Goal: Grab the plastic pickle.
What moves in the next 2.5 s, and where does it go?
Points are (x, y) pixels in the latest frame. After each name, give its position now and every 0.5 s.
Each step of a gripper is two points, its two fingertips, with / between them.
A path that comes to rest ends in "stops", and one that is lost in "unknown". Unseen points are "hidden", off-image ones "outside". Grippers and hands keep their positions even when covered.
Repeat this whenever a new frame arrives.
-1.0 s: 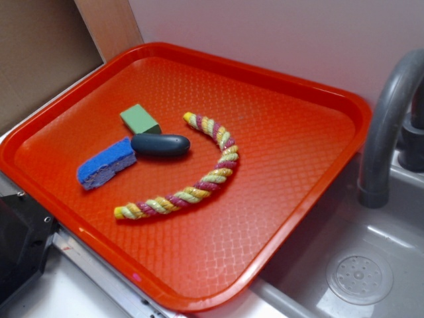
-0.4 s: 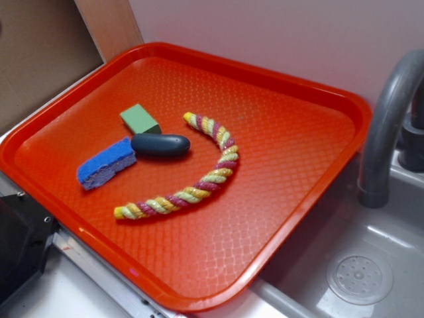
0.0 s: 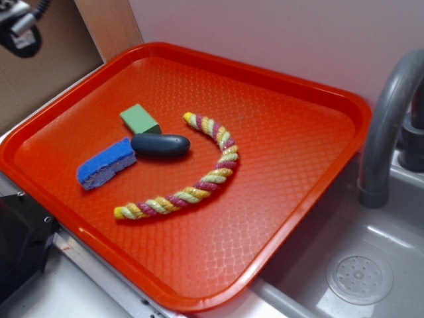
dark green plastic pickle: (160, 144) (160, 144) (160, 144) (160, 144) (151, 134) (126, 110)
blue sponge: (106, 164) (106, 164) (106, 164) (106, 164) (104, 165) (98, 169)
robot's right gripper: (9, 24)/(37, 46) (93, 29)/(96, 64) (164, 93)/(155, 131) (178, 133)/(167, 171) (176, 146)/(168, 172) (148, 122)/(145, 148)

